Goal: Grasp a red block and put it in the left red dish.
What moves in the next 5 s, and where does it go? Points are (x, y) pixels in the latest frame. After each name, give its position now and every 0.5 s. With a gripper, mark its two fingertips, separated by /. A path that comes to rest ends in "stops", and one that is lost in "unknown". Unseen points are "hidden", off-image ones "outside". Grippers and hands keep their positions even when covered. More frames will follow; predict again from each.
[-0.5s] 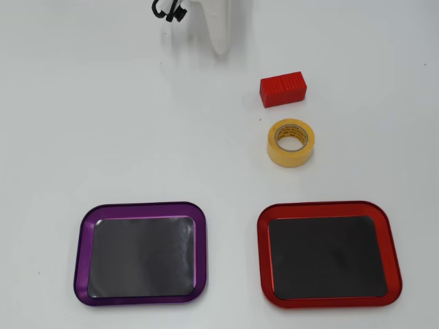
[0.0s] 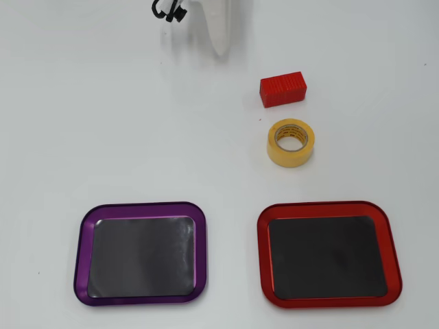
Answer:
red block: (283, 90) (283, 90) (283, 90) (283, 90) (283, 90) (283, 89) (305, 83) (350, 82) (331, 206) (323, 234) (332, 267)
gripper: (218, 51)/(218, 51) (219, 44)/(219, 43) (261, 20)/(270, 35) (285, 58)/(302, 83) (273, 69)/(289, 97) (271, 81)/(282, 101) (291, 89)/(295, 94) (353, 79)/(361, 76) (326, 220)/(334, 222) (320, 229)/(328, 232) (315, 224)/(336, 234)

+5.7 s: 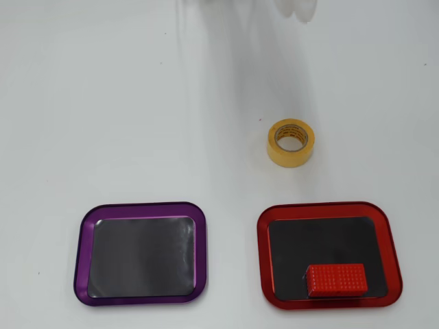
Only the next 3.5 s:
gripper: (291, 34)/(305, 38) outside (217, 39)/(216, 44) (216, 48)/(216, 49) stops

